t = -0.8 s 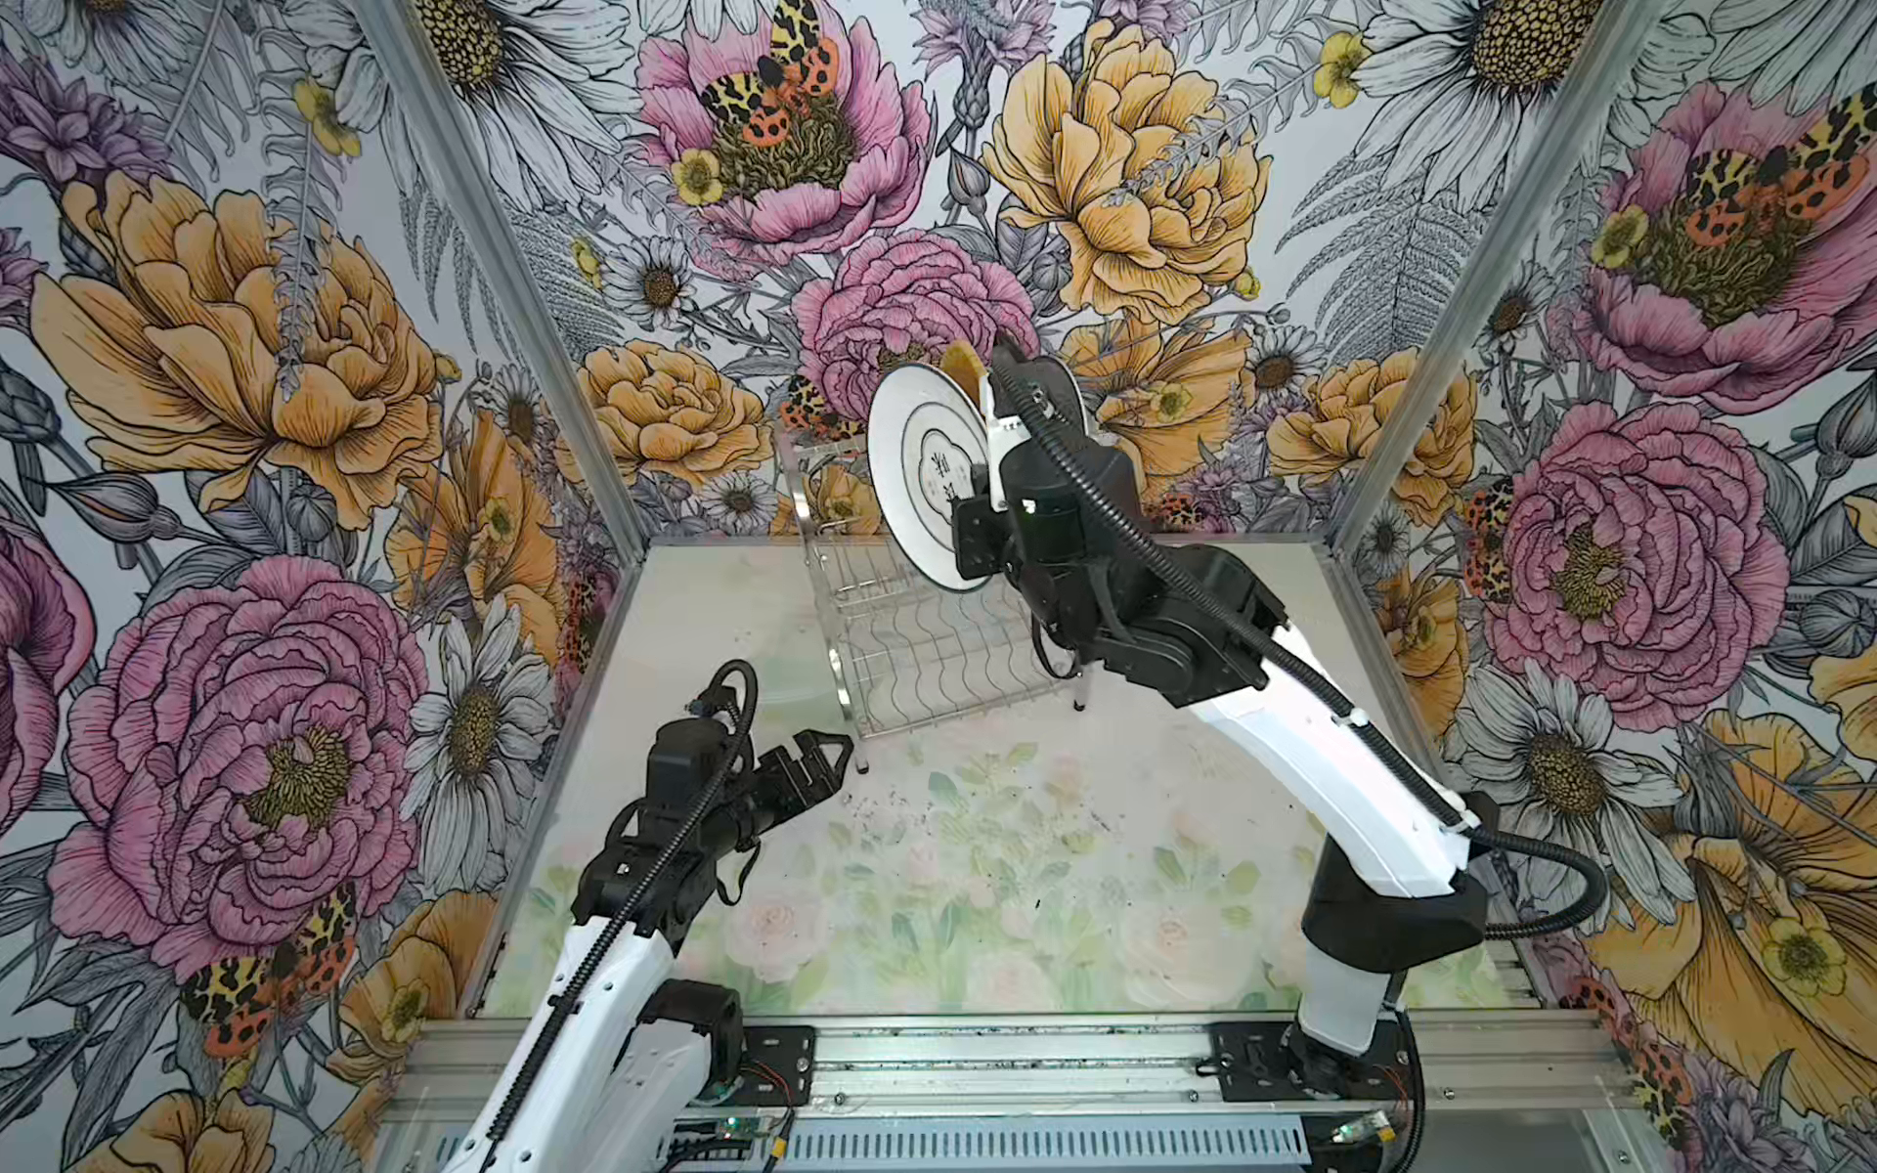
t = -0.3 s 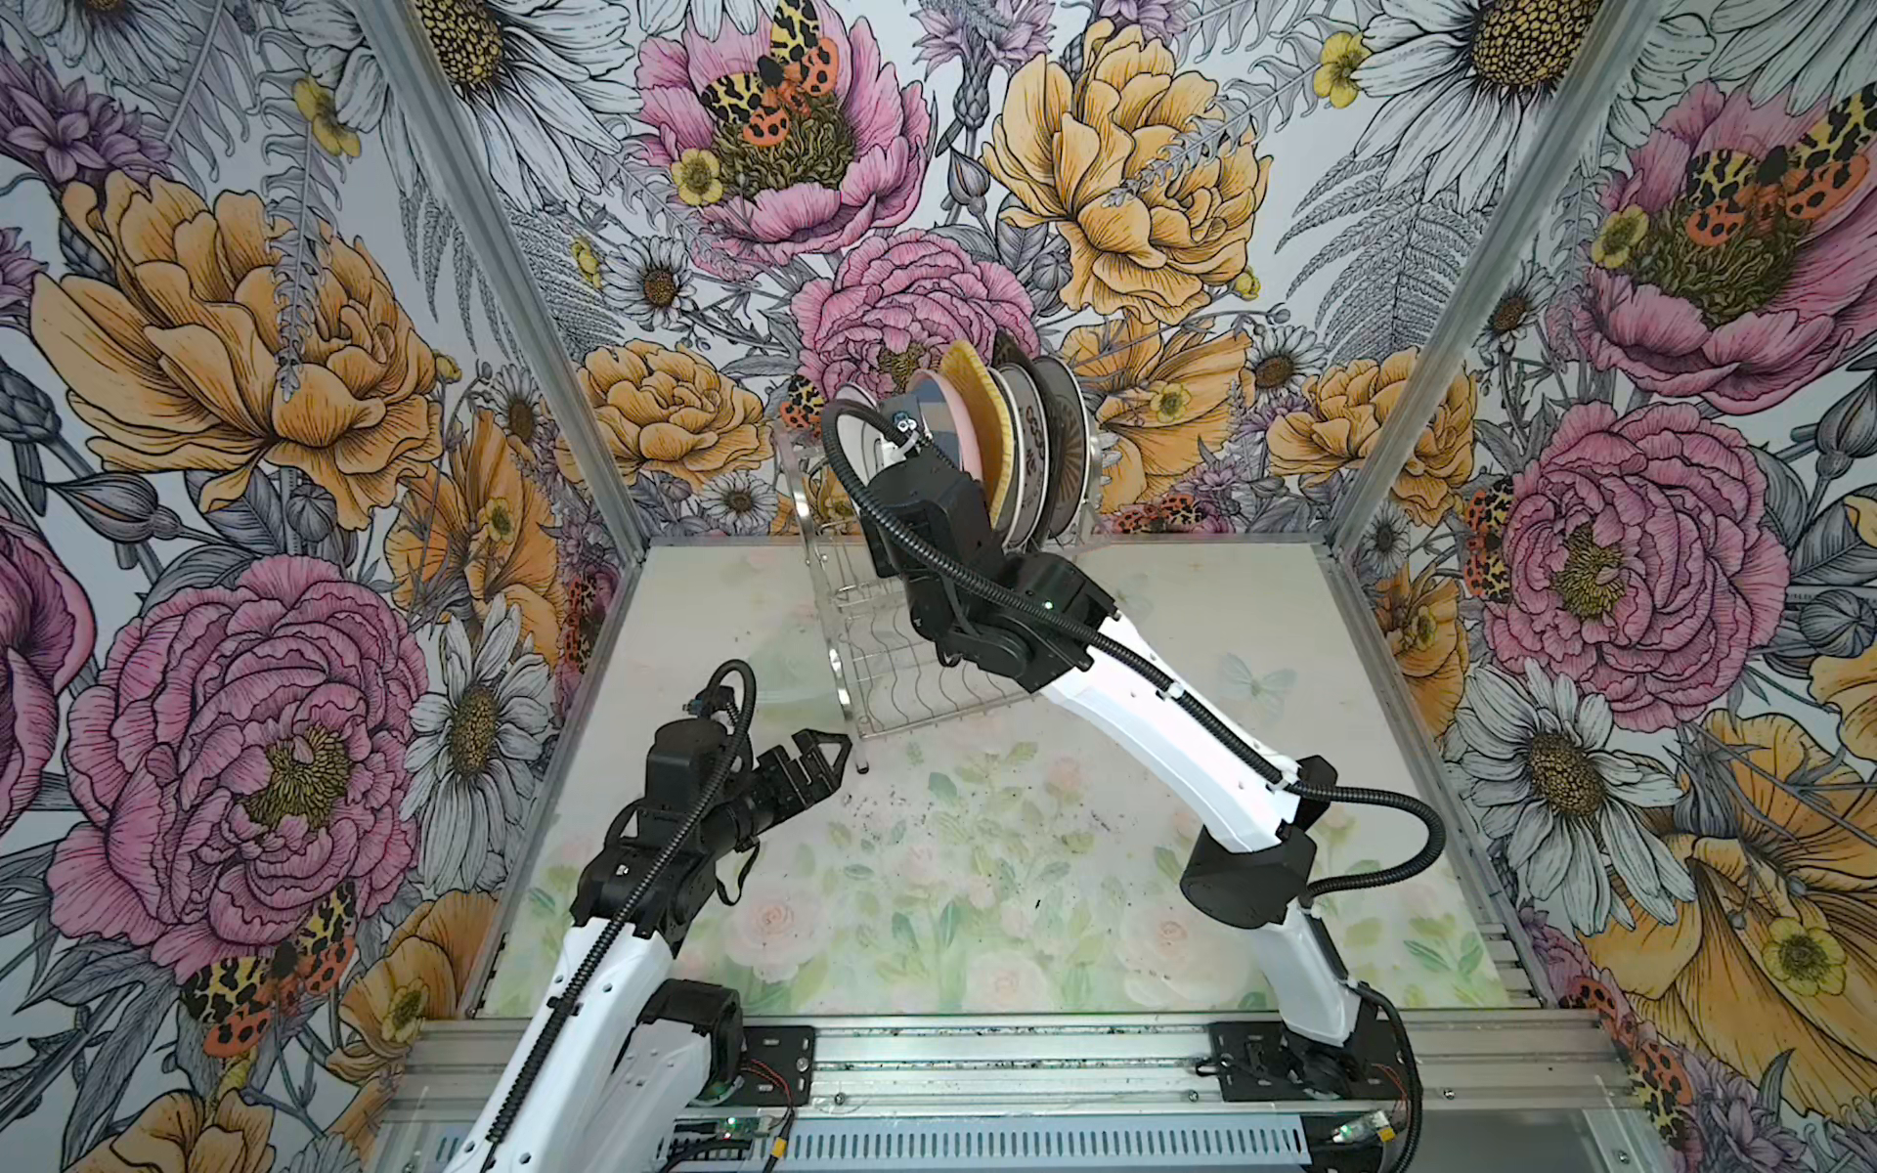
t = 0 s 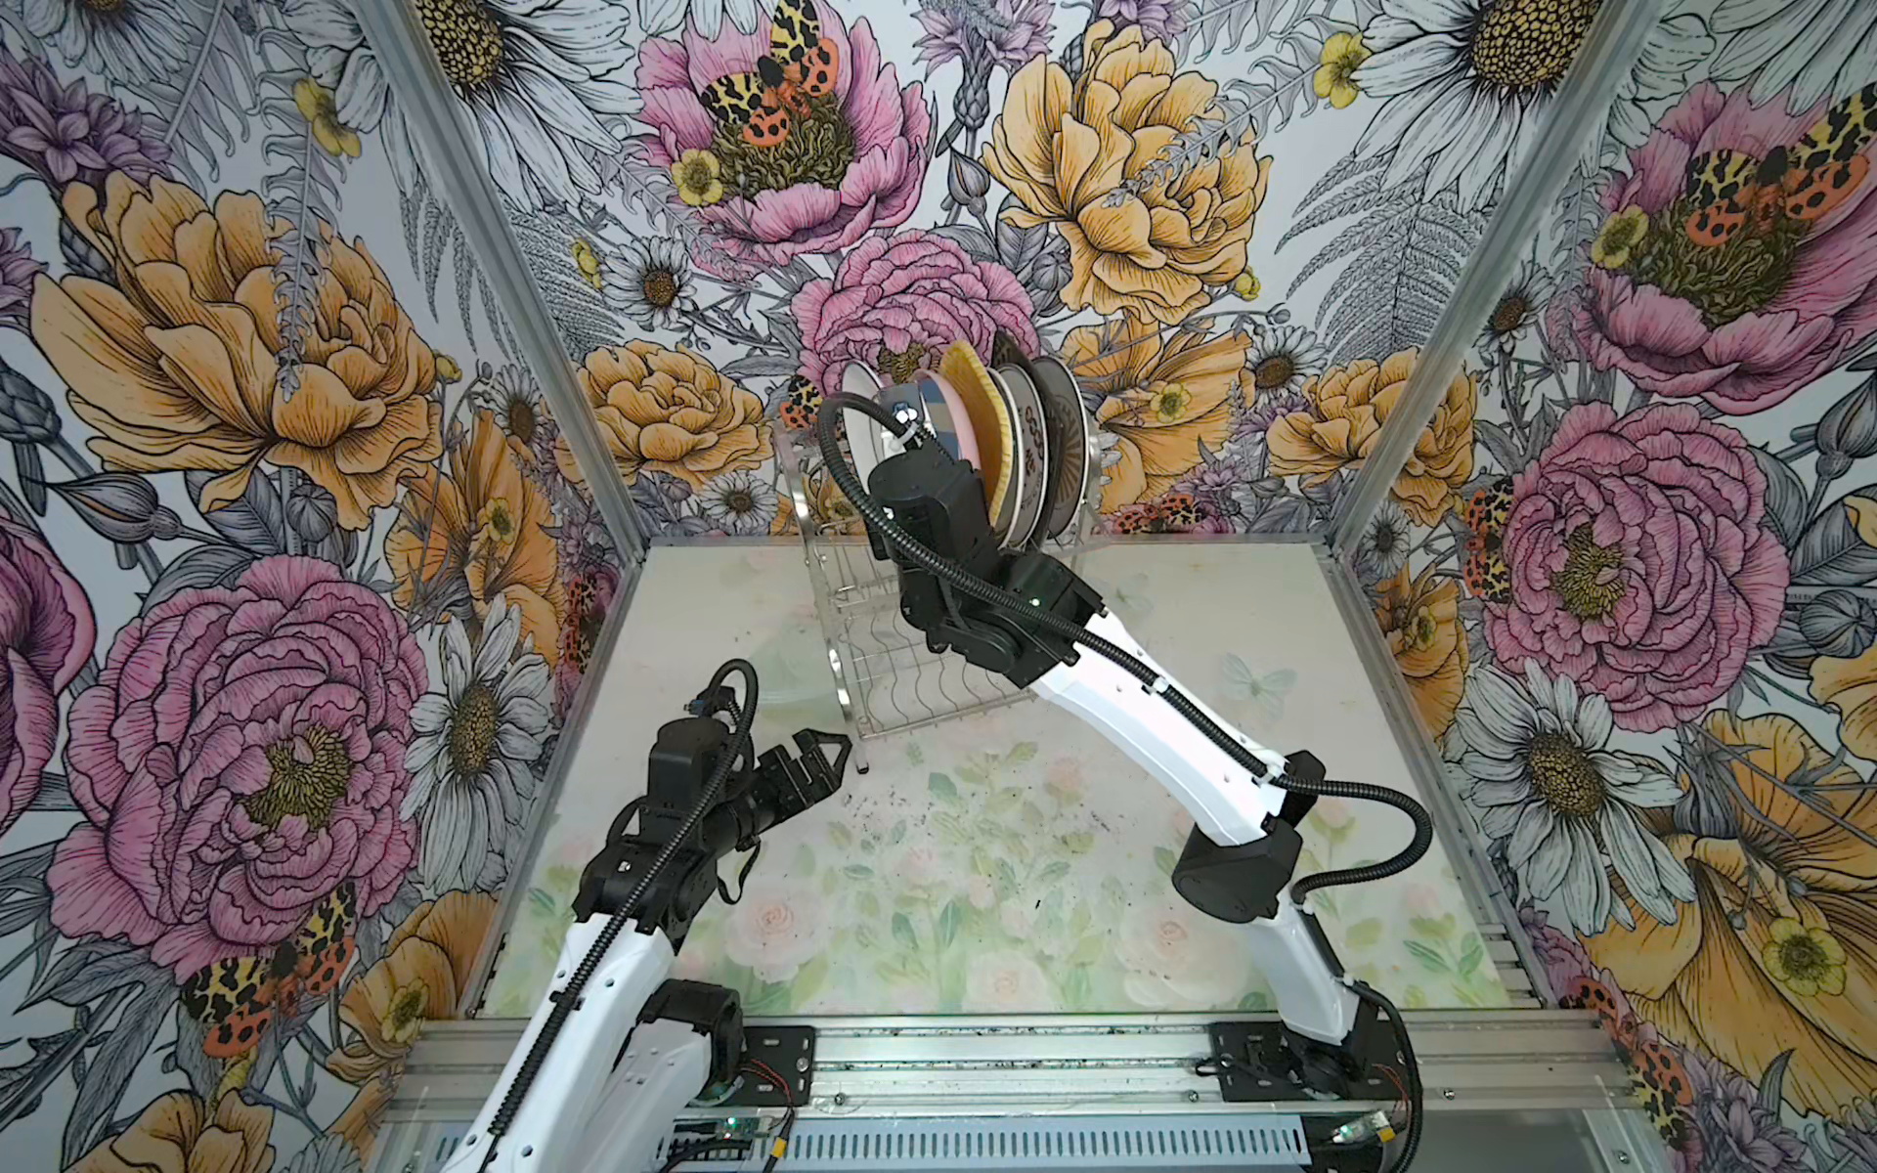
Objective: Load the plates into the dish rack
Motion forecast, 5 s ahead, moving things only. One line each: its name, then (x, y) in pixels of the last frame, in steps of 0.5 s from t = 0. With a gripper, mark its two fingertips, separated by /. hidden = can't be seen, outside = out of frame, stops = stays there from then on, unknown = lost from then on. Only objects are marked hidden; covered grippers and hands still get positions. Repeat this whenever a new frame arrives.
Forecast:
left gripper: (850, 739)/(839, 777) (850, 739)/(839, 777) (850, 739)/(839, 777) (850, 739)/(839, 777) (850, 739)/(838, 777) (846, 738)/(835, 776) (833, 731)/(827, 770) (798, 711)/(804, 753) (764, 692)/(780, 735) (739, 687)/(762, 731) (746, 684)/(770, 730)
right gripper: (889, 501)/(906, 496) (891, 501)/(909, 496) (890, 504)/(908, 498) (885, 511)/(903, 505) (881, 514)/(906, 507) (888, 522)/(925, 513) (950, 547)/(980, 544) (1070, 586)/(1083, 607) (1189, 625)/(1186, 669) (1215, 674)/(1207, 721) (1220, 675)/(1208, 727)

